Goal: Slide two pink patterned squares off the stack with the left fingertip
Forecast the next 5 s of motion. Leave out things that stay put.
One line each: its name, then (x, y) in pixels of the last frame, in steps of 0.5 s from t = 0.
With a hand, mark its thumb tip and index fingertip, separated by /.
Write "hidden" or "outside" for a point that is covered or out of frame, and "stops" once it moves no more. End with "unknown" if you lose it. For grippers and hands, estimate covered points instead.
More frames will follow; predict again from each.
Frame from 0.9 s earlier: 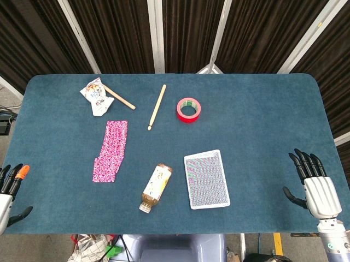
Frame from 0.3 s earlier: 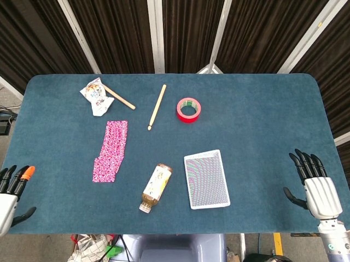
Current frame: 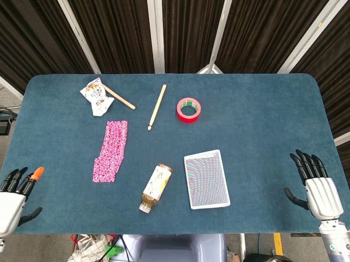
pink patterned square: (104, 174) (104, 174) (104, 174) (104, 174) (106, 174) (106, 179) (106, 184) (104, 190) stops
left robot hand: (41, 208)/(42, 168) (60, 192)/(69, 164) (77, 188)/(88, 168) (89, 191)/(101, 172) (93, 192)/(104, 176) (94, 197)/(105, 181) (93, 203)/(105, 186) (91, 206)/(103, 190) (87, 199)/(99, 180) (86, 192)/(98, 173) (88, 189)/(99, 172)

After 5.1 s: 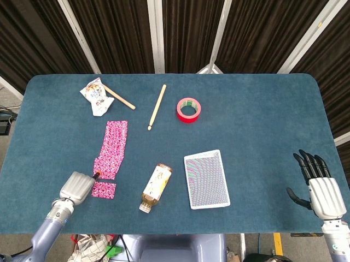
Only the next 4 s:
pink patterned square: (105, 171) (103, 172) (103, 172) (101, 172) (97, 171) (85, 172) (77, 173) stops
left robot hand: (89, 189)/(100, 172) (85, 189)/(95, 172) (84, 189)/(94, 173) (85, 188)/(95, 172) (83, 188)/(94, 172) (73, 189)/(83, 172) (62, 190)/(73, 172) (66, 196)/(77, 168) (43, 206)/(42, 166)

